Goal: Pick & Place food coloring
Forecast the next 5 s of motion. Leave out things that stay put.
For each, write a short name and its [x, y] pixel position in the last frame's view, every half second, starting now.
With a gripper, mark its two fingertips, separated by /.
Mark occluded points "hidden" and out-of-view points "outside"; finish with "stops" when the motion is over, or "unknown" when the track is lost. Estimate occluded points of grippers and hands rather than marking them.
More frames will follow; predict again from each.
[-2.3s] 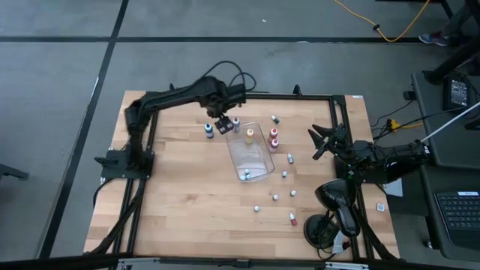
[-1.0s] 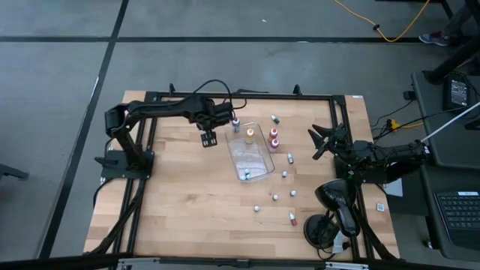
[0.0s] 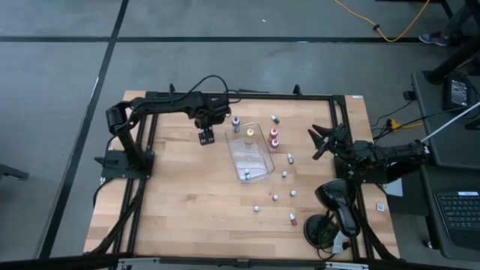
robot's left gripper: [204, 123]/[207, 135] [208, 124]/[211, 135] [208, 121]/[211, 133] [207, 124]/[209, 132] [204, 124]/[206, 129] [203, 118]/[204, 124] [213, 120]/[214, 125] [232, 124]/[233, 130] [241, 131]/[241, 137] stops

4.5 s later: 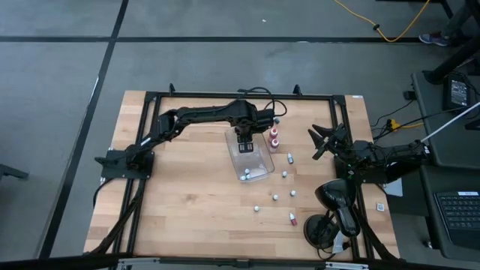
robot's left gripper: [244, 132]/[245, 137] [243, 130]/[244, 138] [243, 120]/[244, 134] [237, 101]/[239, 115] [239, 102]/[245, 115] [236, 108]/[243, 120] [232, 114]/[239, 126] [233, 113]/[239, 124] [234, 116]/[236, 122] [229, 110]/[231, 115] [222, 110]/[224, 116]

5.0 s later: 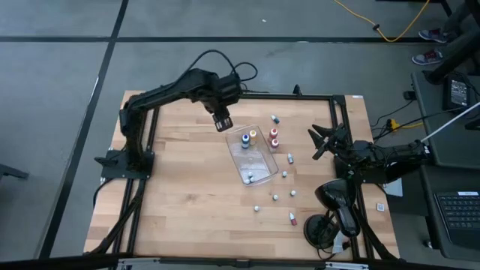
robot's left gripper: [222, 110]/[224, 116] [230, 127]/[232, 133] [234, 133]/[236, 138] [235, 140]/[236, 145] [232, 138]/[234, 145] [238, 129]/[241, 142] [251, 116]/[250, 132] [267, 106]/[268, 123] [268, 111]/[271, 126] [241, 90]/[247, 107] [202, 100]/[208, 116]

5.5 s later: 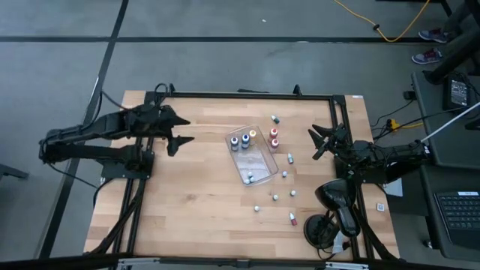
robot's right gripper: [309, 129]/[313, 125] [309, 129]/[313, 125] [309, 129]/[313, 125] [309, 129]/[313, 125] [309, 129]/[313, 125] [308, 131]/[312, 126] [308, 134]/[311, 128] [312, 115]/[321, 104] [308, 90]/[323, 83] [296, 132]/[305, 123] [295, 171]/[298, 158]

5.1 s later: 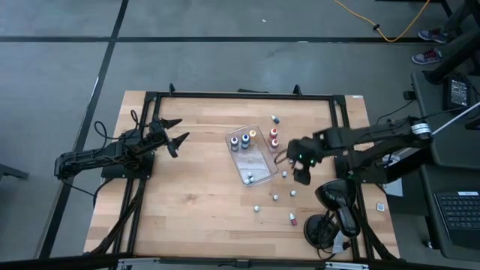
robot's right gripper: [293, 174]/[297, 161] [292, 181]/[293, 167] [285, 179]/[285, 165] [284, 180]/[284, 167] [284, 181]/[284, 169] [285, 178]/[285, 172] [285, 174]/[286, 172] [288, 159]/[289, 156] [265, 151]/[265, 148] [256, 164]/[256, 162] [258, 172]/[257, 170]

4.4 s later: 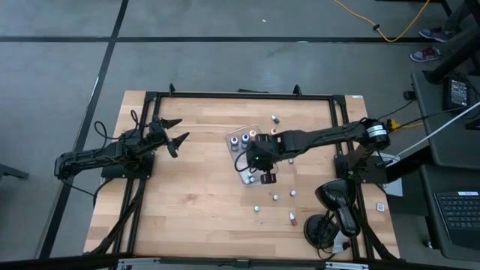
robot's right gripper: [256, 164]/[256, 161] [257, 170]/[257, 168] [258, 176]/[257, 174] [257, 178]/[256, 173] [259, 177]/[258, 172] [267, 167]/[267, 159] [289, 173]/[291, 161] [291, 188]/[295, 178] [289, 193]/[294, 183] [291, 196]/[296, 186] [291, 197]/[296, 189]

